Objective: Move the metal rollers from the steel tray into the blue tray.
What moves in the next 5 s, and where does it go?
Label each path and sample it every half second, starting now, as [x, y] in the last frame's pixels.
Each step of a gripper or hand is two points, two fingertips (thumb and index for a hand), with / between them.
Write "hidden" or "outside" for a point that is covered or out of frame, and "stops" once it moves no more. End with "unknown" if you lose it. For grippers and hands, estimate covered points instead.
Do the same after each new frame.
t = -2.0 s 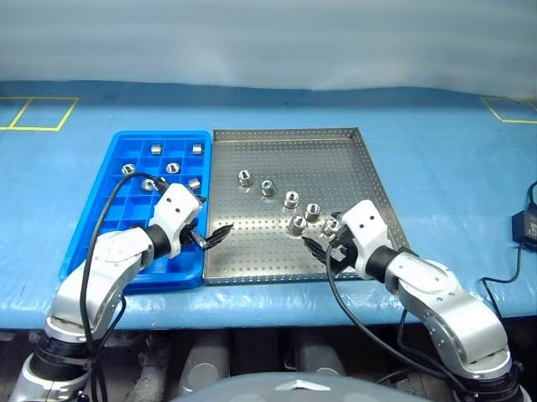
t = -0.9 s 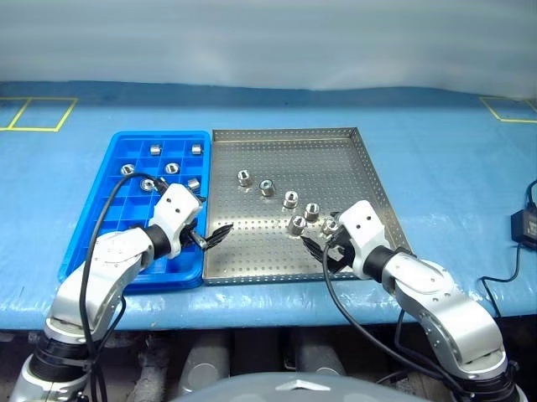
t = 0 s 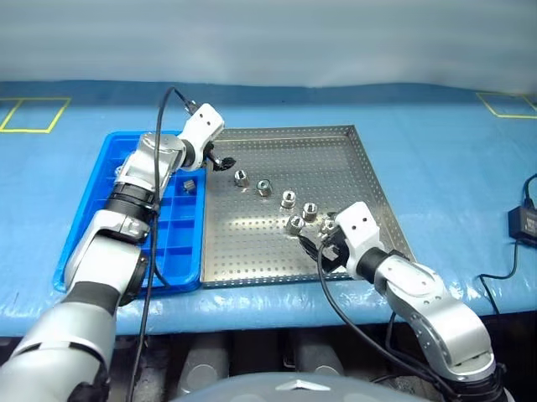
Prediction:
metal roller: [241, 178] [239, 177] [235, 175] [229, 167] hidden hidden hidden hidden [107, 211] [106, 213] hidden
metal roller: [264, 188] [262, 187] [260, 186] [257, 186] [262, 186] [269, 186] [275, 186] [268, 185] [261, 184] [228, 178] [154, 170]
metal roller: [310, 211] [308, 209] [305, 208] [303, 207] [308, 208] [315, 209] [321, 210] [314, 209] [308, 207] [309, 208] [316, 209]
metal roller: [328, 226] [326, 224] [324, 222] [322, 221] [327, 222] [333, 224] [340, 225] hidden hidden hidden [335, 224]
left gripper: [211, 144]/[236, 161] [222, 158]/[244, 173] [227, 167]/[245, 181] [223, 162]/[236, 171] [174, 160]/[199, 165] [125, 179]/[166, 178] [106, 172]/[160, 168] [171, 174]/[210, 176] [236, 177]/[260, 185] [220, 174]/[238, 181] [143, 171]/[164, 173]
right gripper: [298, 234]/[328, 214] [298, 235]/[329, 215] [298, 235]/[330, 216] [297, 236]/[330, 217] [281, 236]/[312, 214] [262, 235]/[291, 211] [251, 234]/[279, 207] [259, 231]/[289, 206] [268, 229]/[298, 206] [260, 229]/[290, 204] [239, 229]/[265, 200]

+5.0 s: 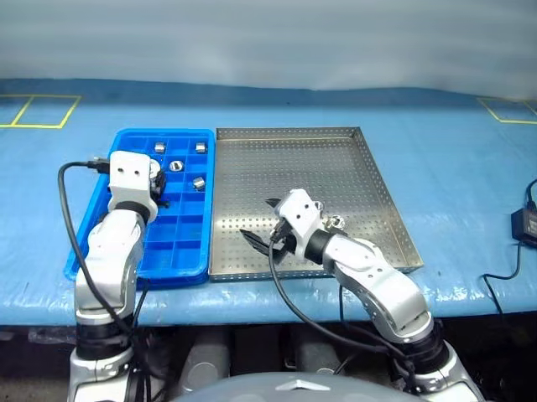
metal roller: hidden [129, 199] [125, 202] [106, 213] [98, 217] [97, 218] hidden [136, 196] [130, 198] [112, 208] [95, 218]
metal roller: [154, 170] hidden hidden [125, 240] [119, 245] [117, 245] hidden [152, 224] [146, 227] [131, 236] [117, 246]
metal roller: hidden [302, 199] [299, 198] [284, 196] [279, 196] [241, 159] [143, 183] hidden hidden [93, 265] [80, 275]
metal roller: [316, 209] [323, 212] [321, 210] [305, 207] [300, 206] [299, 206] [319, 210] [329, 214] [330, 214] hidden [296, 199]
metal roller: hidden [310, 224] hidden [291, 220] [286, 220] [285, 219] [305, 224] [314, 225] [309, 225] [296, 223] [284, 220]
metal roller: [335, 224] [342, 227] [339, 226] [324, 220] [319, 219] [318, 219] [338, 225] [348, 230] [348, 230] hidden [319, 219]
left gripper: [143, 171]/[164, 173] [134, 215]/[158, 216] [166, 168]/[212, 175] [254, 159]/[286, 170] [268, 190]/[287, 199] [232, 157]/[251, 162] [130, 186]/[154, 185] [99, 234]/[127, 229] [139, 208]/[187, 208] [237, 175]/[272, 188] [281, 185]/[306, 203]
right gripper: [239, 229]/[265, 200] [227, 237]/[250, 205] [247, 234]/[273, 206] [280, 234]/[312, 211] [284, 232]/[315, 211] [274, 228]/[305, 206] [220, 232]/[243, 200] [206, 250]/[225, 212] [229, 242]/[252, 210] [271, 231]/[300, 208] [286, 232]/[318, 212]

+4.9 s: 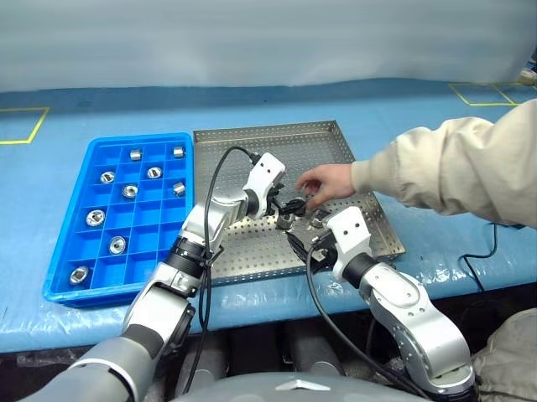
metal roller: [95, 218] [94, 219] [94, 219] [94, 219] [94, 219] [94, 219] [109, 210] [115, 206] [111, 209] stops
metal roller: [117, 245] [116, 246] [116, 246] [116, 246] [116, 246] [116, 246] [130, 238] [135, 234] [131, 237] stops
metal roller: [80, 275] [82, 276] [82, 276] [82, 276] [82, 276] [82, 276] [95, 264] [100, 260] [96, 262] stops
metal roller: [299, 206] [286, 169] hidden hidden [268, 178] [227, 144] hidden hidden [165, 208] stops
metal roller: [284, 220] [282, 221] [283, 221] [283, 219] [284, 219] [286, 219] hidden hidden [296, 221] stops
metal roller: [319, 219] [318, 219] [317, 219] [316, 219] [316, 219] hidden [332, 223] [333, 223] hidden [331, 220] [331, 220]
left gripper: [281, 184]/[306, 202] [282, 186]/[305, 205] [281, 184]/[304, 203] [263, 159]/[289, 172] [261, 173]/[278, 182] [219, 141]/[237, 145] [178, 180]/[199, 181] [159, 191]/[194, 193] [199, 191]/[237, 204] [253, 226]/[275, 255] [250, 227]/[273, 255]
right gripper: [286, 232]/[318, 212] [285, 230]/[317, 211] [284, 228]/[315, 207] [280, 226]/[313, 206] [281, 226]/[314, 207] [274, 223]/[306, 203] [247, 227]/[276, 201] [250, 226]/[279, 201] [283, 215]/[310, 208] [278, 219]/[300, 212] [283, 220]/[301, 213]
human hand: [307, 207]/[296, 188] [288, 178]/[282, 162] [352, 174]/[337, 162] outside outside outside outside outside outside [366, 168]/[360, 158] [295, 209]/[285, 211]

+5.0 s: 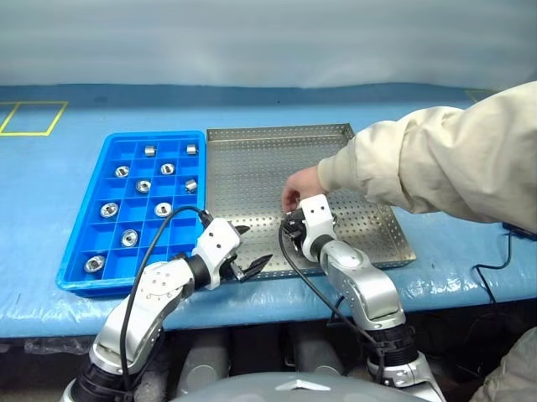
metal roller: [109, 210] [109, 210] [122, 203] [129, 198] [133, 198] [123, 202] [107, 212] [105, 213] [106, 212] [108, 211] [119, 205]
metal roller: [129, 238] [129, 238] [141, 231] [147, 228] [150, 226] [142, 231] [127, 240] [126, 240] [126, 240] [128, 240] [138, 233]
metal roller: [95, 264] [95, 264] [106, 255] [113, 249] [116, 247] [106, 255] [91, 266] [91, 267] [92, 267] [93, 265] [103, 258]
metal roller: [164, 209] [164, 209] [174, 205] [180, 203] [183, 202] [175, 205] [159, 211] [159, 212] [159, 211] [160, 211] [171, 206]
metal roller: [294, 222] [228, 187] [212, 191] [203, 207] [202, 229] [197, 231] [180, 234] [182, 237] [183, 238] [172, 217] [268, 157]
metal roller: [331, 220] [331, 220] [340, 225] [345, 228] [348, 229] [345, 223] [331, 222] [325, 221] [327, 220] [321, 219] [275, 213]
left gripper: [250, 227]/[273, 255] [245, 225]/[269, 253] [213, 232]/[241, 256] [200, 245]/[229, 267] [200, 247]/[229, 270] [230, 233]/[255, 260] [247, 231]/[268, 260] [251, 231]/[274, 262] [251, 232]/[274, 263] [245, 231]/[268, 258] [216, 234]/[244, 258]
right gripper: [283, 220]/[301, 213] [211, 193]/[236, 177] [199, 199]/[222, 183] [193, 215]/[214, 198] [185, 224]/[211, 203] [274, 185]/[299, 179] [315, 214]/[342, 209] [309, 218]/[334, 212] [314, 216]/[336, 211] [307, 216]/[329, 209] [263, 214]/[285, 203]
human hand: [295, 209]/[285, 211] [354, 185]/[352, 181] outside outside outside outside [478, 400]/[468, 397] [411, 144]/[404, 160] [247, 200]/[238, 195] [174, 215]/[165, 198] [270, 162]/[266, 150]

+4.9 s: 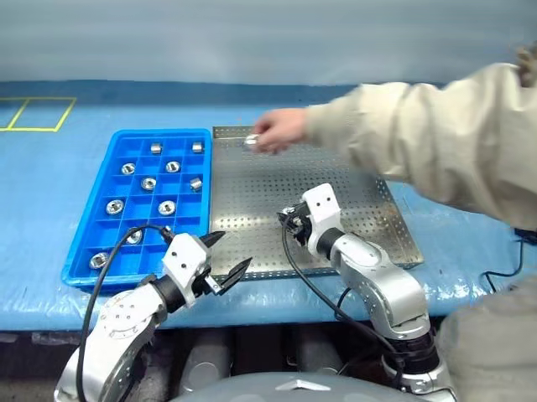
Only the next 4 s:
metal roller: [115, 207] [137, 195] [158, 186] [164, 184] [134, 198] [114, 208] [115, 207] [128, 200] [144, 192]
metal roller: [134, 235] [154, 225] [172, 217] [177, 215] [150, 228] [133, 237] [134, 236] [146, 229] [159, 222]
metal roller: [99, 260] [118, 246] [137, 234] [143, 230] [116, 249] [98, 261] [99, 261] [111, 251] [124, 241]
metal roller: [167, 208] [186, 201] [205, 196] [210, 195] [183, 204] [166, 209] [167, 208] [179, 203] [192, 199]
metal roller: [253, 142] [332, 218] [340, 232] hidden [300, 223] [300, 223] [290, 200] [241, 190] [216, 207]
metal roller: [289, 214] [218, 207] [204, 224] [196, 236] [170, 253] [157, 260] [160, 259] hidden [184, 245]
left gripper: [226, 232]/[253, 257] [176, 244]/[211, 263] [171, 254]/[207, 272] [184, 247]/[218, 268] [216, 231]/[244, 259] [235, 228]/[259, 258] [234, 231]/[258, 260] [215, 236]/[244, 260] [204, 242]/[235, 264]
right gripper: [278, 214]/[300, 205] [206, 211]/[227, 195] [193, 230]/[212, 212] [204, 218]/[227, 195] [262, 203]/[290, 190] [286, 211]/[314, 204] [275, 197]/[300, 188] [229, 195]/[250, 181] [204, 214]/[225, 197]
human hand: [255, 147]/[253, 134] [331, 224]/[320, 214] outside outside outside outside outside outside outside

